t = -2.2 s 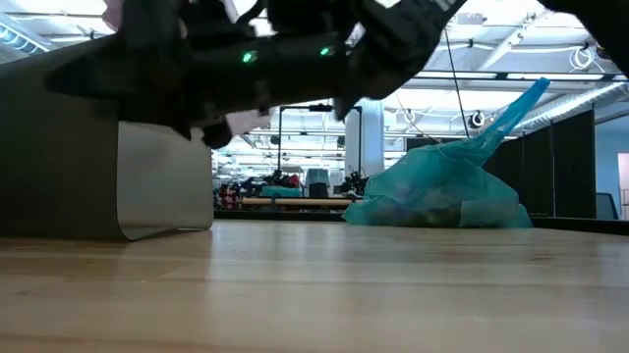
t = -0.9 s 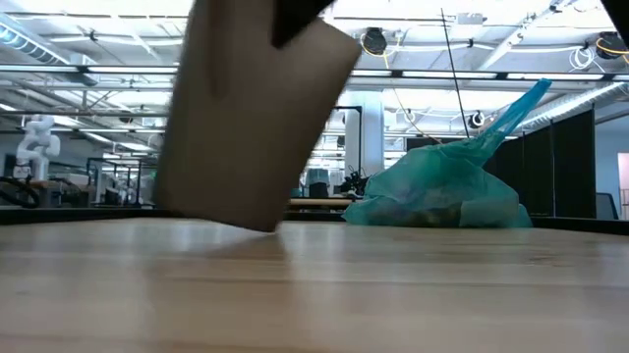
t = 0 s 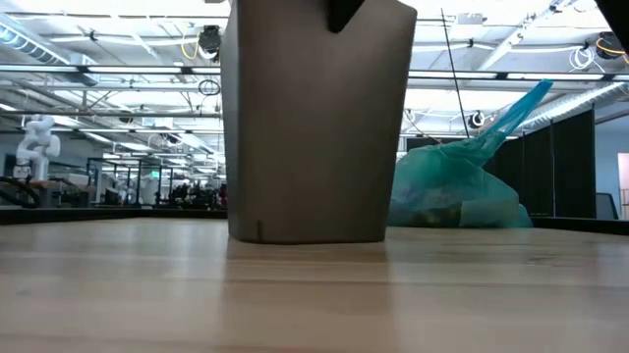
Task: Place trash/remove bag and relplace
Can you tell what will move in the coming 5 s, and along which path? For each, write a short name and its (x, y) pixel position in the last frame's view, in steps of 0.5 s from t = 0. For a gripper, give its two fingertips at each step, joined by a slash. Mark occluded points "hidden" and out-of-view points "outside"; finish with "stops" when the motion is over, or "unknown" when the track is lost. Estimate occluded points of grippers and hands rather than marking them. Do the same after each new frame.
pink trash bag with blue drawstring: (217, 1) (217, 2) hidden hidden hidden (179, 7) (184, 12) (183, 14) (181, 14) (181, 13) (191, 11)
robot's right gripper: (338, 44)/(337, 46) (345, 16)/(326, 42) outside outside outside outside outside outside (307, 42)/(307, 42) (354, 30)/(354, 30) outside

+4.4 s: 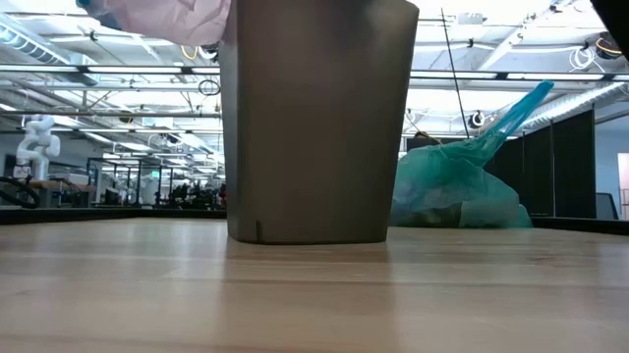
pink trash bag with blue drawstring: (179, 14) (189, 11) (194, 12) (193, 18) (194, 22) (195, 24) (197, 26) (202, 27) (205, 24) (218, 24) (239, 35)
robot's right gripper: (345, 57)/(345, 57) outside (287, 39)/(287, 39) (321, 78)/(321, 78) (331, 97)/(331, 97) (280, 33)/(280, 33) (286, 131)/(286, 131) (291, 162)/(291, 162) (305, 77)/(305, 77) (319, 31)/(319, 31) (334, 7)/(334, 7)

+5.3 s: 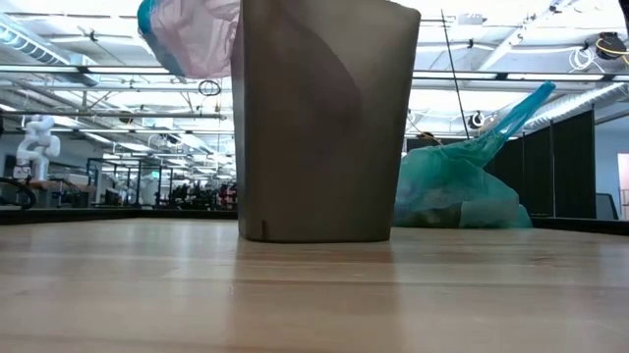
grey trash bin: (320, 114) (315, 118) (300, 130) (317, 136) (313, 144) (305, 150) (303, 148) (299, 152) (299, 150) (291, 134) (285, 124)
pink trash bag with blue drawstring: (244, 43) (251, 53) (246, 57) (252, 52) (245, 56) (234, 60) (222, 56) (214, 53) (208, 58) (217, 47) (232, 33)
robot's right gripper: outside (281, 104)/(281, 104) (271, 115)/(271, 115) (277, 83)/(277, 83) (290, 124)/(290, 124) (291, 147)/(291, 147) (273, 110)/(273, 110) (282, 110)/(282, 110) (284, 151)/(284, 151) (258, 148)/(258, 148) (270, 90)/(270, 90)

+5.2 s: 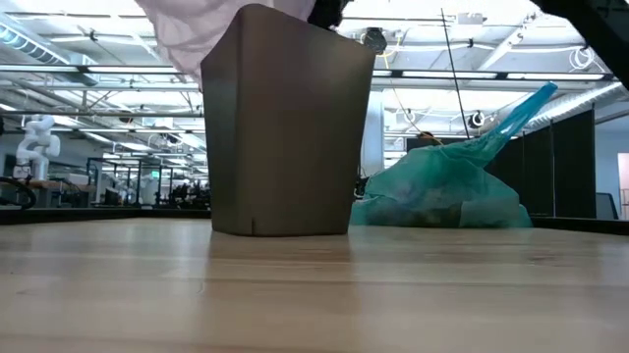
grey trash bin: (285, 124) (285, 124) (285, 124) (285, 124) (288, 125) (291, 126) (291, 126) (291, 126) (284, 127) (262, 124) (260, 125)
pink trash bag with blue drawstring: (238, 29) (254, 27) (252, 29) (250, 31) (232, 37) (222, 41) (222, 44) (223, 45) (211, 48) (190, 49) (189, 49)
robot's right gripper: (289, 70)/(289, 70) (294, 21)/(294, 21) (257, 18)/(257, 18) (272, 62)/(272, 62) (277, 128)/(277, 128) (282, 101)/(282, 101) (264, 43)/(264, 43) (258, 92)/(258, 92) (260, 141)/(260, 141) (235, 145)/(235, 145) (255, 156)/(255, 156)

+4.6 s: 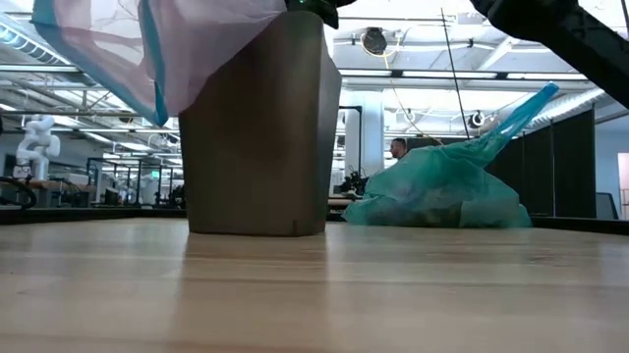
pink trash bag with blue drawstring: (185, 49) (190, 49) (196, 49) (201, 49) (204, 47) (214, 45) (226, 37) (232, 32) stops
robot's right gripper: (236, 147)/(236, 147) (259, 158)/(259, 158) (245, 117)/(245, 117) (258, 111)/(259, 112) (262, 64)/(268, 72) (292, 24)/(296, 31) outside outside outside outside (262, 16)/(262, 16)

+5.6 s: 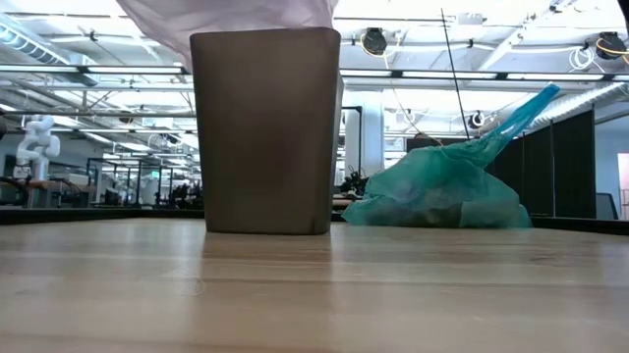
pink trash bag with blue drawstring: (241, 27) (251, 31) (255, 39) stops
robot's left gripper: (264, 16)/(264, 16) (274, 57)/(274, 57) (274, 80)/(274, 80) (275, 80)/(275, 80) (277, 77)/(277, 77) (284, 65)/(285, 61) (272, 42)/(277, 37) (264, 50)/(266, 45) (264, 36)/(267, 29) (258, 14)/(258, 5) (271, 58)/(271, 58)
robot's right gripper: outside (345, 30)/(345, 30) (347, 93)/(347, 93) (361, 90)/(361, 90) (354, 112)/(354, 112) (356, 111)/(356, 111) stops

